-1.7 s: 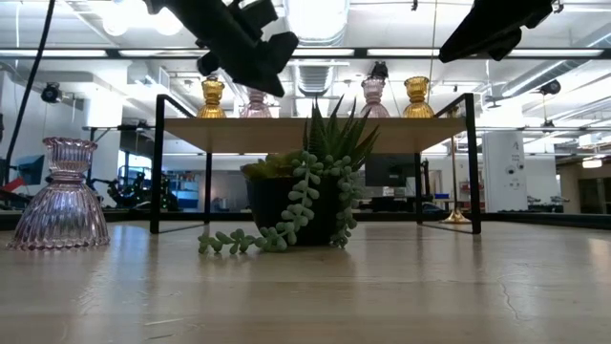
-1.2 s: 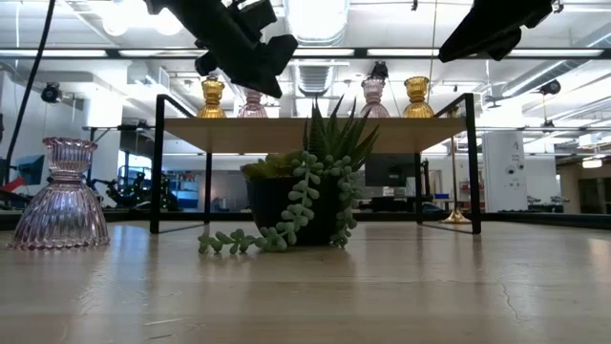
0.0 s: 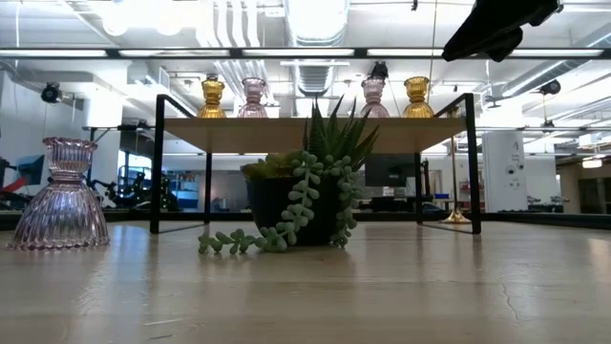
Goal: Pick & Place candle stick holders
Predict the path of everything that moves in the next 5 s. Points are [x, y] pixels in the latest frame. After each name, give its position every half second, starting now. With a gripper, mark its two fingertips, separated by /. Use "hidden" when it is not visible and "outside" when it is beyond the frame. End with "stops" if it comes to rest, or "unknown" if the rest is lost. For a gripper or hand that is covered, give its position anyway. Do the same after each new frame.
tall gold candlestick: [453, 166] [453, 166] [453, 166] [453, 166] [453, 166] [453, 166] [453, 166] [453, 166] [450, 139] [446, 105] [436, 71]
robot's left gripper: outside [188, 3]/[188, 3] [163, 24]/[163, 24] [141, 57]/[141, 57] [134, 64]/[134, 63] stops
robot's right gripper: [447, 55]/[445, 58] [473, 39]/[471, 44] [487, 13]/[485, 18] [468, 24]/[470, 26] [480, 73]/[483, 73] [477, 109]/[479, 109] [468, 134]/[470, 135] [450, 140]/[458, 140] [439, 157]/[447, 157] [439, 147]/[440, 147] [427, 61]/[427, 61]

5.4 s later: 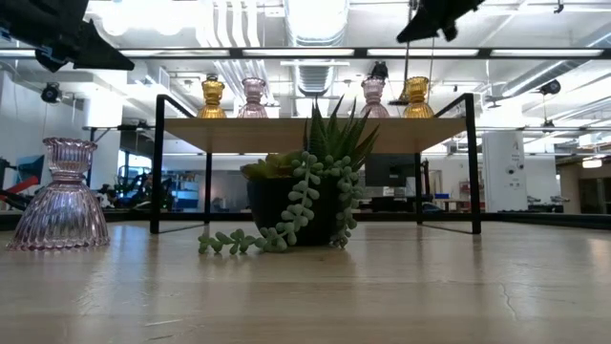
tall gold candlestick: [407, 48] [393, 53] [386, 60] [383, 66] [385, 69] stops
robot's left gripper: [133, 65]/[134, 65] [133, 65]/[134, 65] [133, 65]/[134, 65] [133, 65]/[134, 65] [133, 66]/[134, 66] [133, 66]/[134, 66] [133, 66]/[134, 66] [133, 66]/[134, 66] [133, 66]/[134, 66] [133, 52]/[133, 52] [68, 23]/[68, 23]
robot's right gripper: [397, 40]/[397, 40] [375, 48]/[375, 48] [374, 48]/[374, 48] [369, 60]/[369, 60] [372, 69]/[372, 69] [375, 71]/[375, 71] [375, 71]/[375, 71] [375, 70]/[375, 72] [375, 61]/[379, 68] [425, 45]/[430, 51] [457, 54]/[460, 60]

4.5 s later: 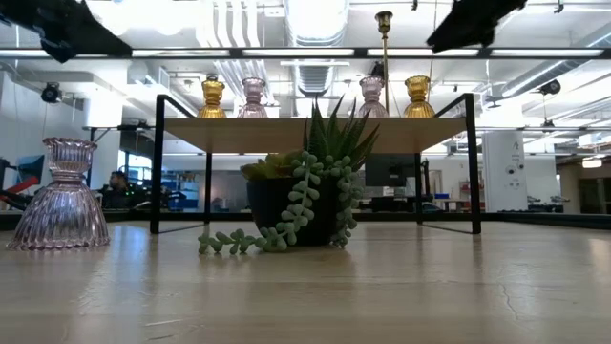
robot's left gripper: [133, 52]/[133, 52] [68, 23]/[68, 23] outside outside outside outside outside outside outside outside outside
robot's right gripper: [425, 45]/[430, 51] [457, 54]/[460, 60] [463, 50]/[465, 54] [465, 49]/[466, 51] [454, 38]/[455, 40] [454, 37]/[455, 39] [454, 37]/[455, 39] [454, 37]/[455, 39] [454, 37]/[455, 39] [451, 33]/[452, 35] [451, 33]/[452, 35]

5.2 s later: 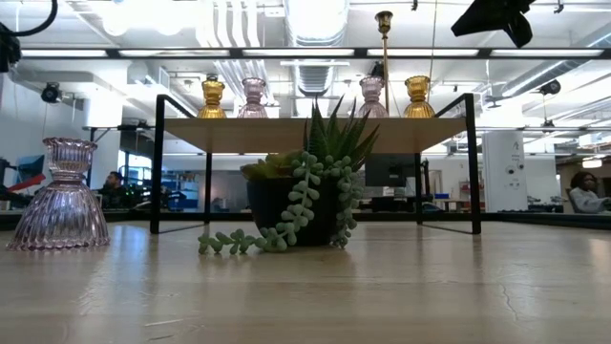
tall gold candlestick: hidden hidden hidden [163, 7] [205, 13] [239, 25] [248, 47] [247, 68] [242, 73] stops
robot's left gripper: outside outside outside outside outside outside [249, 31]/[250, 30] [247, 59]/[247, 58] [245, 61]/[246, 60] [245, 65]/[245, 64] [245, 66]/[245, 65]
robot's right gripper: [451, 32]/[452, 34] [451, 31]/[452, 34] [451, 31]/[452, 34] [451, 32]/[452, 34] [451, 33]/[452, 35] [453, 36]/[454, 38] [449, 45]/[450, 47] stops

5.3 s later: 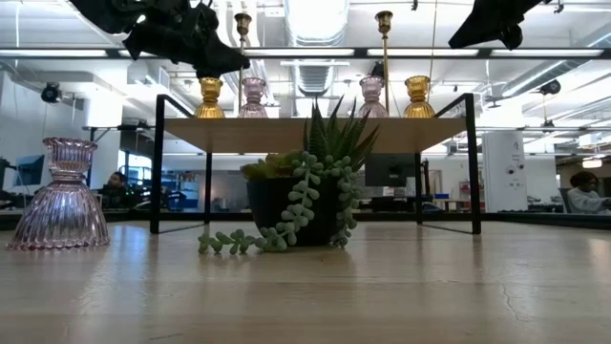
robot's left gripper: [245, 66]/[245, 63] [245, 64]/[244, 57] [218, 72]/[219, 63] [167, 54]/[168, 39] [117, 29]/[118, 7] [161, 35]/[158, 13] [160, 6]/outside [99, 33]/outside [34, 105]/[11, 73] [6, 175]/outside [20, 191]/outside

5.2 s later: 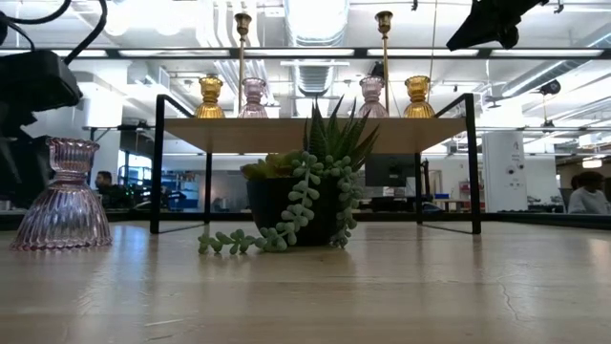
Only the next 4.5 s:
bell-shaped pink glass candle holder: [66, 198] [71, 198] [72, 198] [75, 197] [81, 196] [101, 167] [202, 82] [288, 58] [308, 77] [309, 85]
robot's left gripper: [50, 189]/[21, 172] [90, 167]/[65, 155] [98, 171]/[73, 160] [110, 176]/[87, 168] [121, 178]/[101, 174] [134, 158]/[120, 151] [237, 59]/[242, 47] [306, 51]/[317, 43] [307, 66]/[319, 61] [311, 79]/[322, 75]

